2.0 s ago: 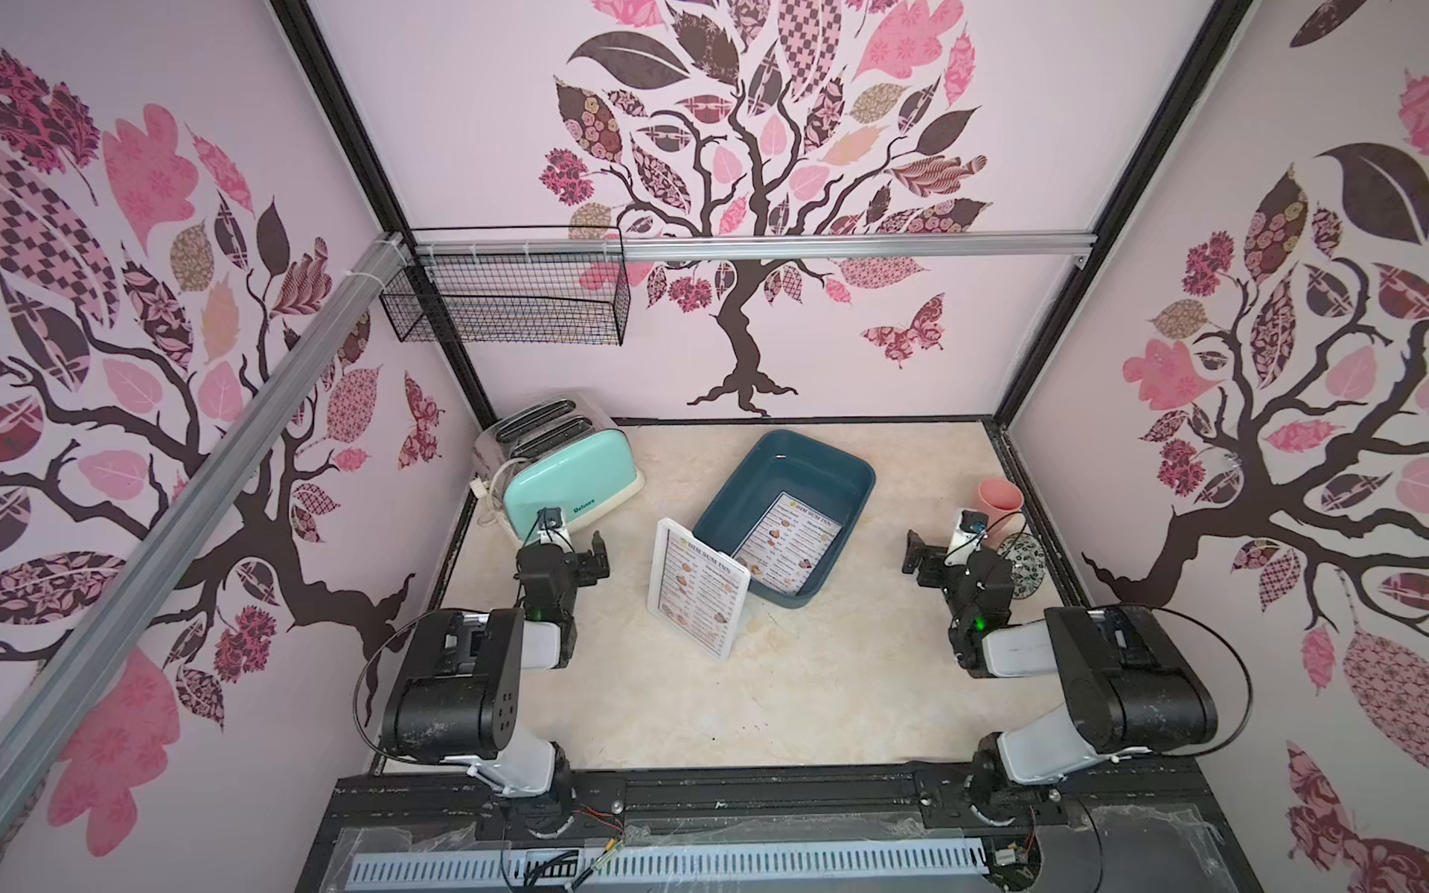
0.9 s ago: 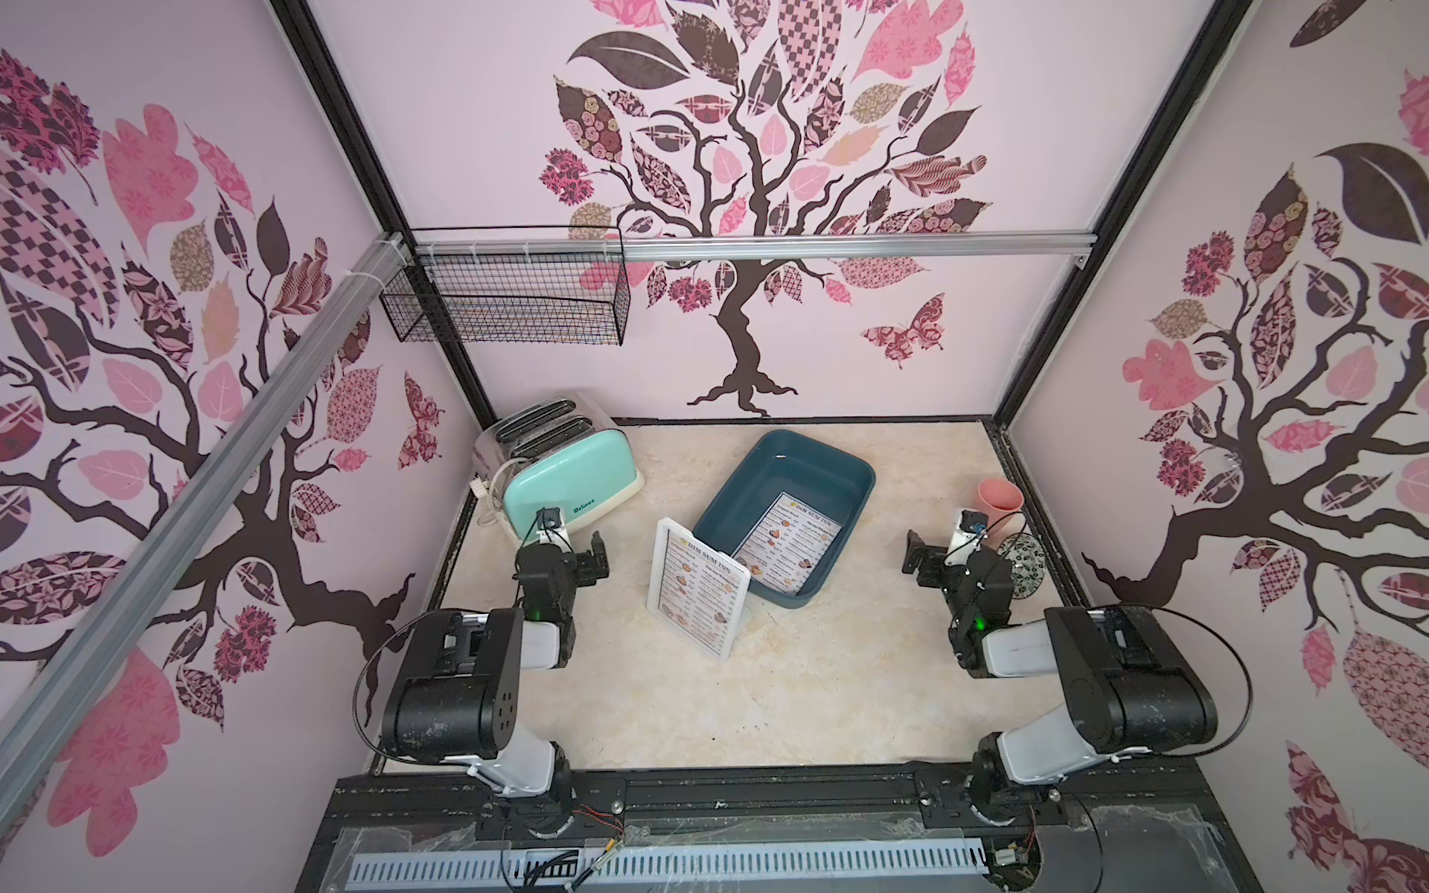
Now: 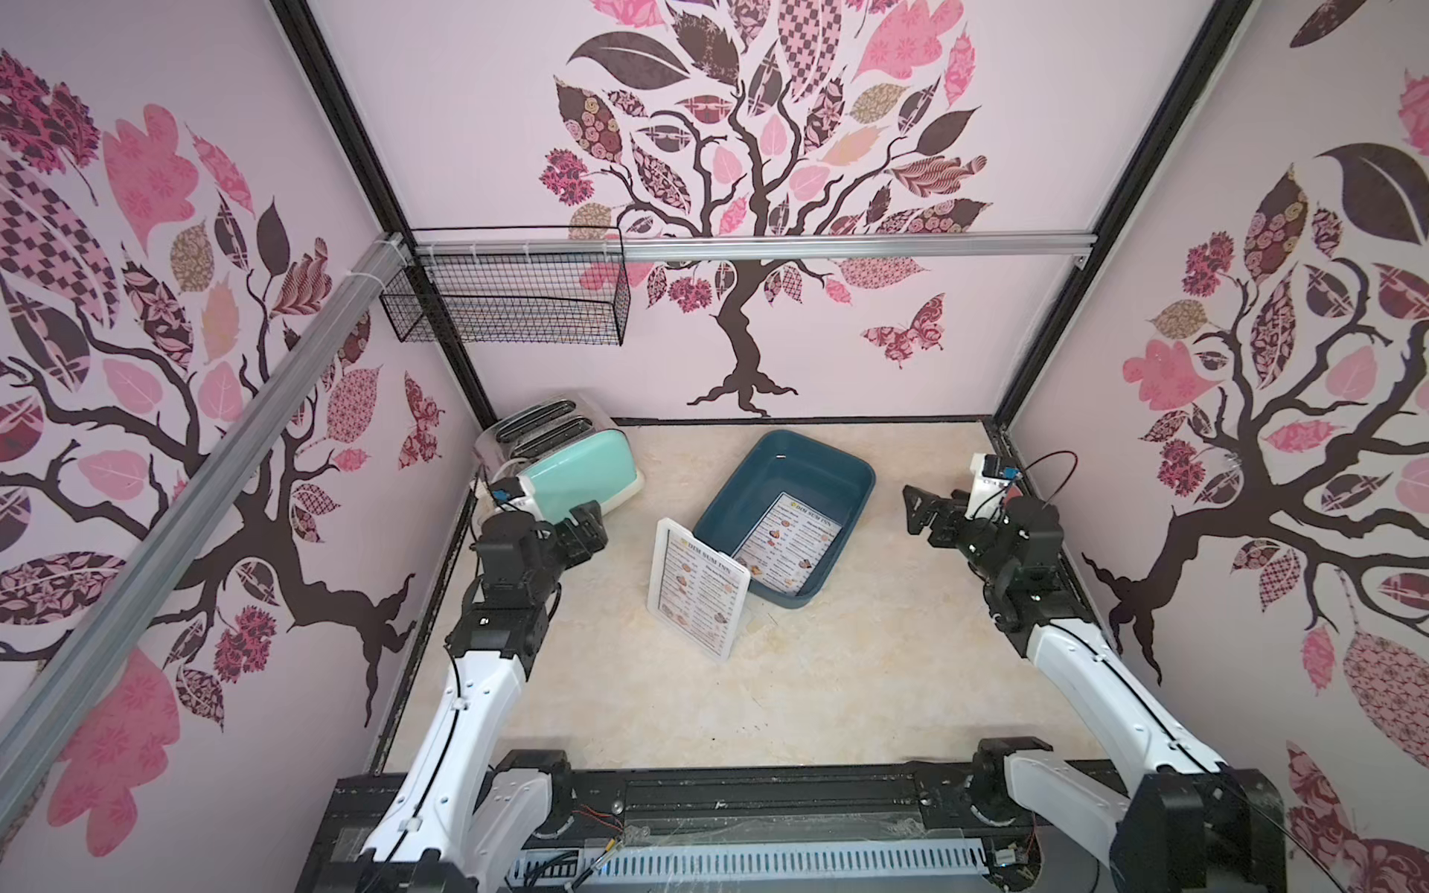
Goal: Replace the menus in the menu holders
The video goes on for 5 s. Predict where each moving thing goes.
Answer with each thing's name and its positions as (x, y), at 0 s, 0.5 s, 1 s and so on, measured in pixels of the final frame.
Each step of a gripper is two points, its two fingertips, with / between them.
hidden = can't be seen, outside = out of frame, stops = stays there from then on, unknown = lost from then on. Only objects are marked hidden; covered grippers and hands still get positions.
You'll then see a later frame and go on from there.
robot's left gripper: (554, 524)/(598, 504) (624, 599)/(654, 584) (639, 604)/(662, 592) (642, 590)/(663, 580) (642, 586)/(665, 575) (646, 581)/(668, 572) (644, 583)/(667, 577) (660, 583)/(680, 578) stops
robot's right gripper: (904, 488)/(952, 493) (776, 494)/(802, 489) (699, 533)/(724, 528) (679, 534)/(704, 530) (673, 549)/(698, 545) (684, 541)/(716, 535) (689, 549)/(716, 546) (682, 553)/(706, 550) (681, 557)/(705, 554) (677, 546)/(703, 543) (702, 541)/(724, 534)

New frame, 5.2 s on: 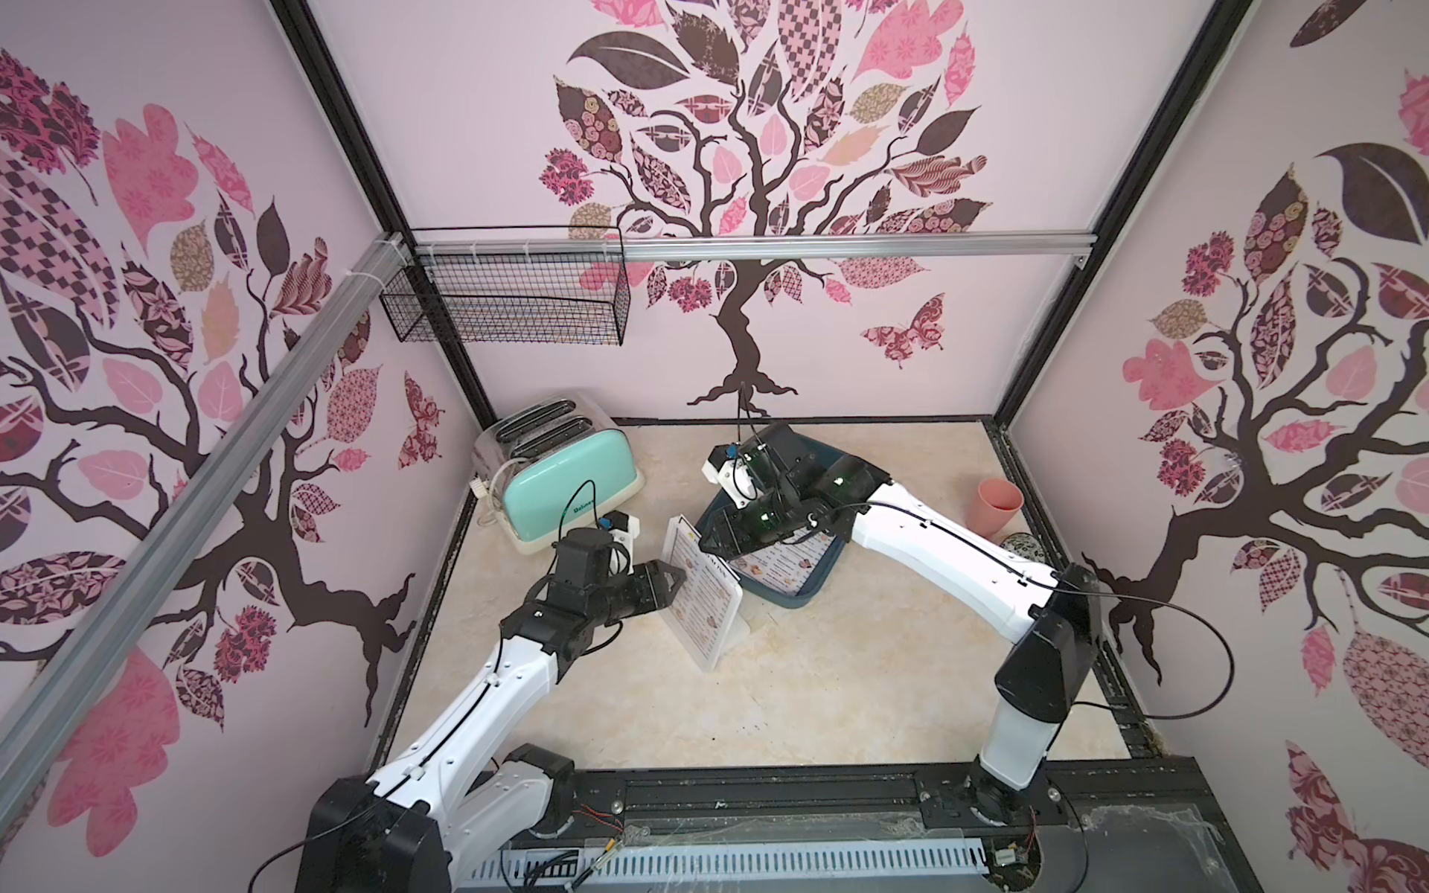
dim sum menu sheet: (701, 592) (703, 588) (705, 583) (706, 582) (706, 581) (706, 580) (706, 580) (706, 570) (716, 482) (788, 515) (858, 558)
robot's left gripper: (665, 580)/(685, 575) (666, 579)/(685, 574) (666, 580)/(685, 574) (665, 579)/(685, 574) (665, 579)/(684, 574) (664, 577)/(683, 572) (663, 577)/(683, 572) (660, 576)/(680, 572) (621, 531)/(651, 533) (679, 494)/(705, 531) (793, 529)/(797, 583)
robot's right gripper: (700, 547)/(719, 541) (702, 552)/(710, 549) (706, 550)/(708, 550) (700, 543)/(709, 539) (704, 543)/(712, 541) (704, 543)/(711, 540) (705, 539)/(710, 537) (708, 531)/(710, 530) (718, 454)/(719, 453) (853, 499)/(854, 498) (886, 550)/(887, 548)

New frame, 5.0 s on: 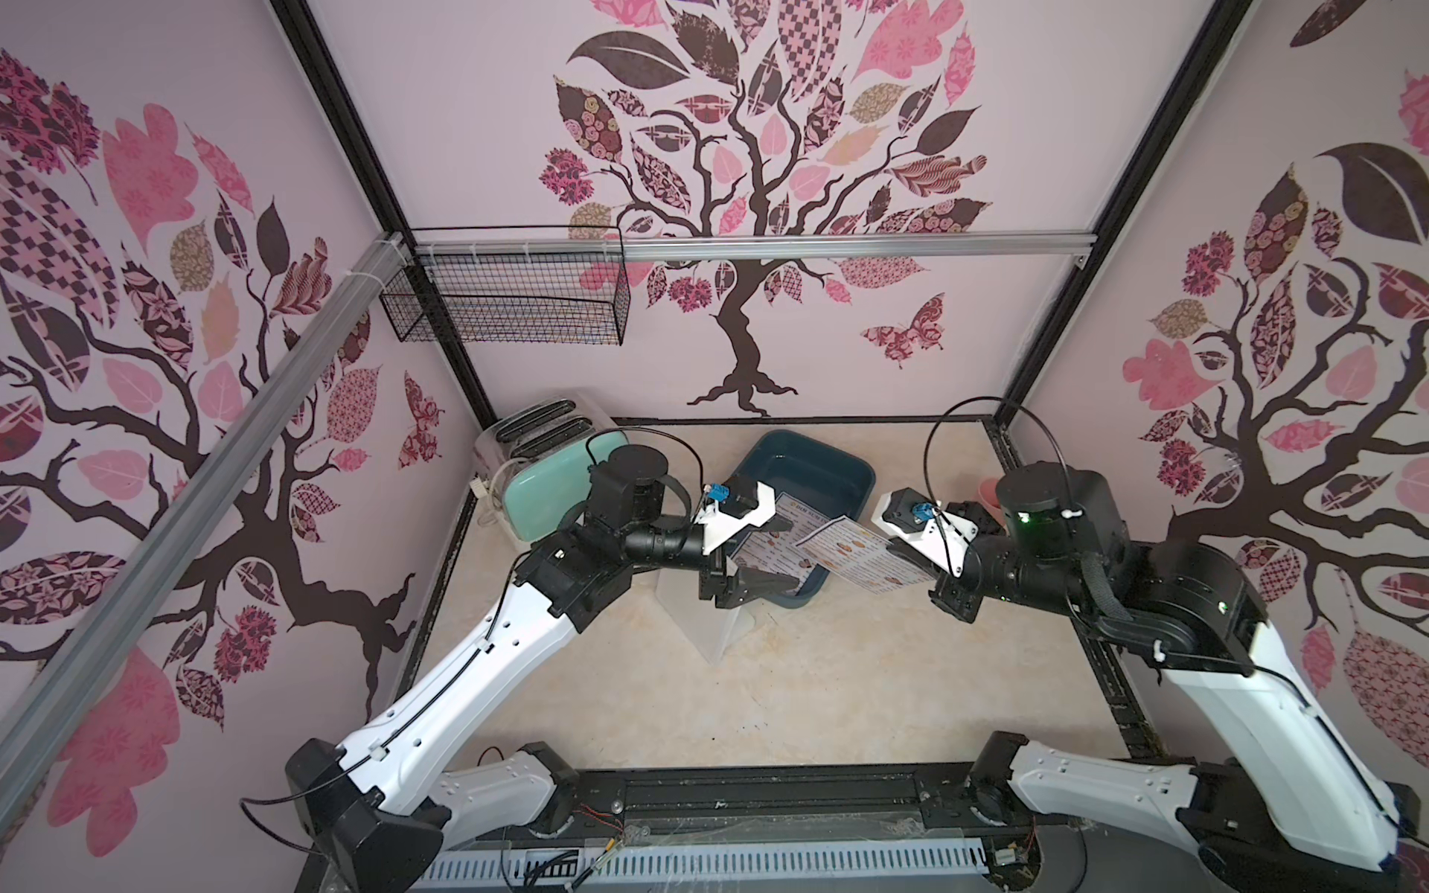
dim sum menu sheet: (860, 556) (834, 584) (826, 580) (828, 580) (841, 585) (910, 609) (941, 609) (937, 626) (939, 641) (944, 649) (949, 654)
robot's left gripper: (791, 527)/(796, 581) (807, 551)/(807, 586) (799, 538)/(803, 577) (801, 564)/(802, 578) (803, 576)/(803, 576) (894, 587)/(894, 587) (946, 600)/(946, 600) (912, 602)/(912, 602) (887, 611)/(900, 616) (878, 554)/(914, 567) (650, 494)/(683, 485)
robot's right gripper: (888, 548)/(889, 546) (863, 572)/(863, 570) (864, 571)/(864, 569) (856, 564)/(856, 562) (866, 579)/(889, 520) (948, 499)/(1009, 465) (933, 497)/(991, 467) (931, 512)/(985, 485) (930, 523)/(982, 497) (947, 512)/(1002, 491) (845, 537)/(891, 520)

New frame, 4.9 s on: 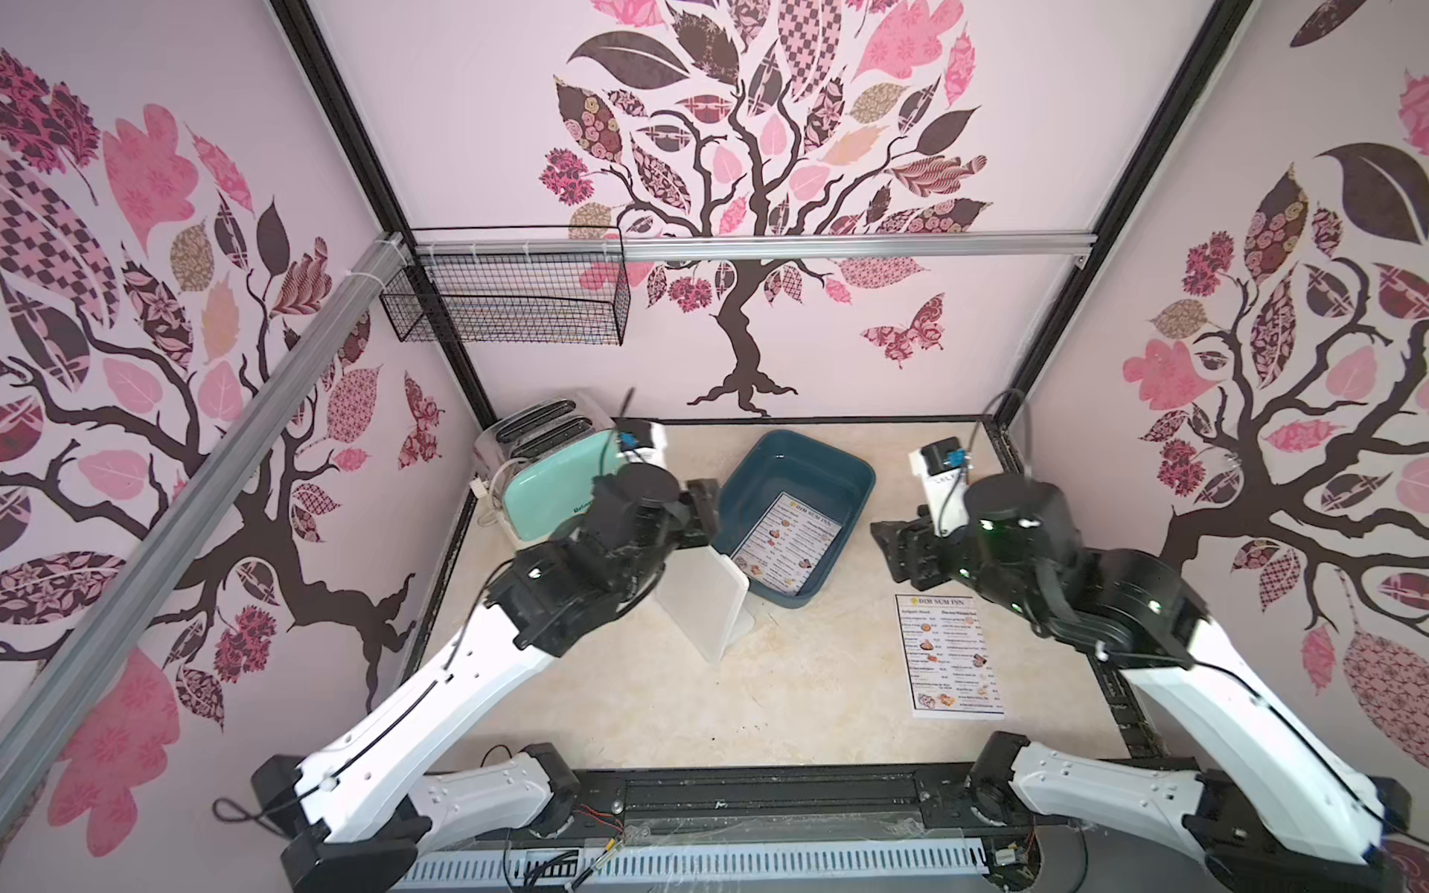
white menu holder: (703, 587) (703, 587) (703, 587) (697, 587) (660, 603) stops
robot's left gripper: (685, 491)/(719, 486) (587, 553)/(610, 534) (587, 549)/(608, 531) (575, 549)/(596, 531) (552, 547)/(574, 528) (552, 540)/(574, 521) (569, 527)/(590, 510) (569, 517)/(591, 500) (570, 503)/(592, 488) (577, 502)/(598, 486) (582, 500)/(602, 485)
robot's right gripper: (870, 527)/(917, 511) (758, 592)/(789, 576) (727, 588)/(746, 575) (719, 588)/(728, 582) (681, 595)/(688, 590) (693, 572)/(717, 547) (761, 619)/(781, 594) (737, 596)/(752, 577) (725, 576)/(743, 557) (731, 583)/(747, 568) (737, 576)/(742, 573)

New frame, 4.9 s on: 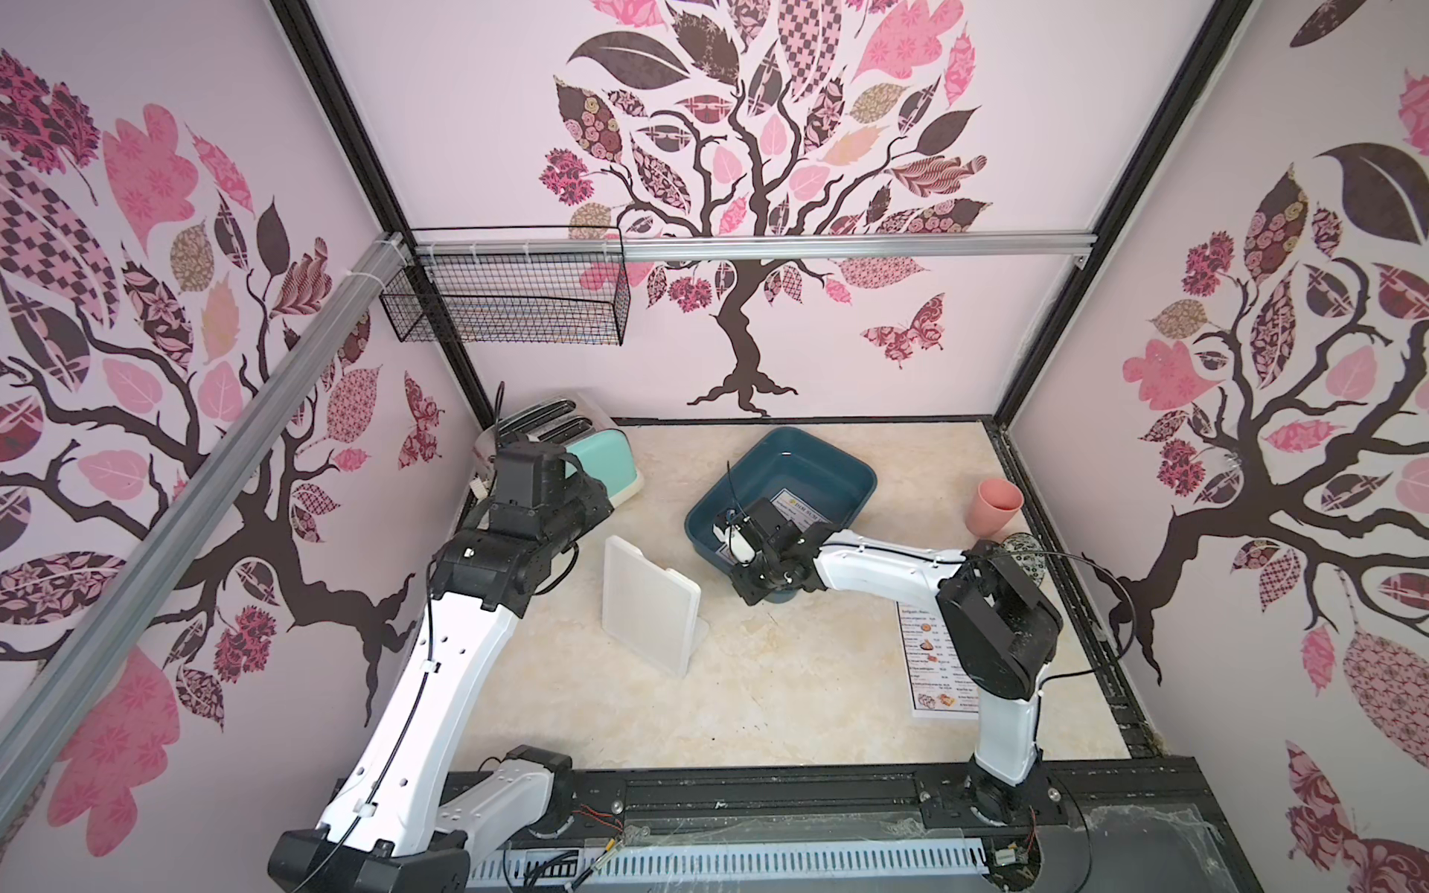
dark teal plastic bin: (782, 511) (804, 517) stops
robot's left gripper: (581, 500)/(601, 485) (600, 500)/(619, 486) (677, 486)/(698, 472) (706, 525)/(731, 513) (709, 539)/(733, 530) (720, 545)/(742, 537) (720, 543)/(742, 536) (720, 540)/(746, 530) (738, 492)/(765, 499) (775, 543)/(789, 564) (761, 557)/(774, 582)
robot's right gripper: (736, 583)/(744, 577) (739, 568)/(746, 564) (762, 510)/(793, 503) (811, 518)/(844, 519) (817, 515)/(851, 515) (812, 525)/(843, 526) (788, 530)/(817, 532) (769, 541)/(792, 547) stops

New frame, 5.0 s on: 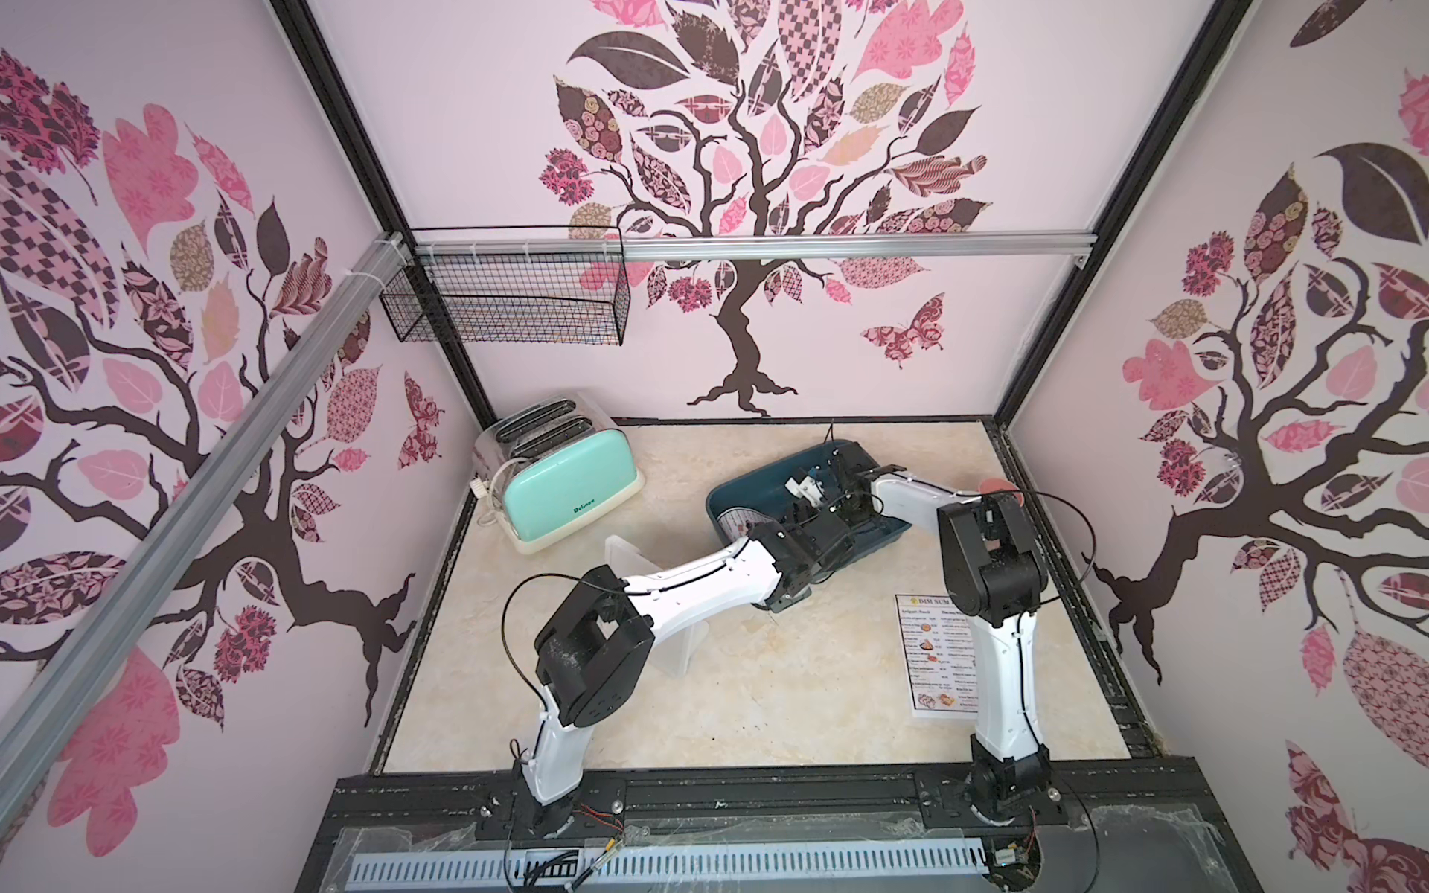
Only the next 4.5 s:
printed menu sheet: (757, 540) (757, 540) (759, 540) (765, 540) (777, 534) hidden hidden hidden hidden (862, 480)
robot's left gripper: (761, 557)/(774, 582) (757, 555)/(767, 577) (757, 557)/(763, 571) (758, 564)/(758, 564) (768, 534)/(768, 534) (779, 520)/(780, 520) (780, 522)/(780, 522) (779, 519)/(779, 519) (752, 487)/(779, 514) (660, 416)/(700, 445)
robot's right gripper: (767, 541)/(789, 549) (767, 541)/(788, 551) (766, 543)/(787, 553) (768, 541)/(790, 551) (820, 483)/(853, 506) (829, 481)/(840, 528) (833, 489)/(835, 537) (830, 492)/(828, 505) (832, 476)/(832, 478) (857, 464)/(858, 464)

